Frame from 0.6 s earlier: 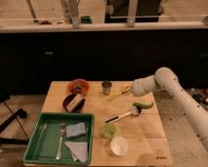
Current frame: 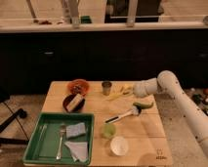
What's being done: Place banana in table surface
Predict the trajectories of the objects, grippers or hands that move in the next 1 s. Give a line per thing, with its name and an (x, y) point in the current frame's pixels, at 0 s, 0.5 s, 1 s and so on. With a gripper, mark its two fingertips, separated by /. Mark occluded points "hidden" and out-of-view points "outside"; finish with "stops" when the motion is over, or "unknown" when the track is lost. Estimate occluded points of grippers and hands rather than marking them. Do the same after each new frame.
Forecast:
robot's right gripper: (122, 95)/(122, 94) (121, 97)/(121, 96) (122, 101)/(121, 94)

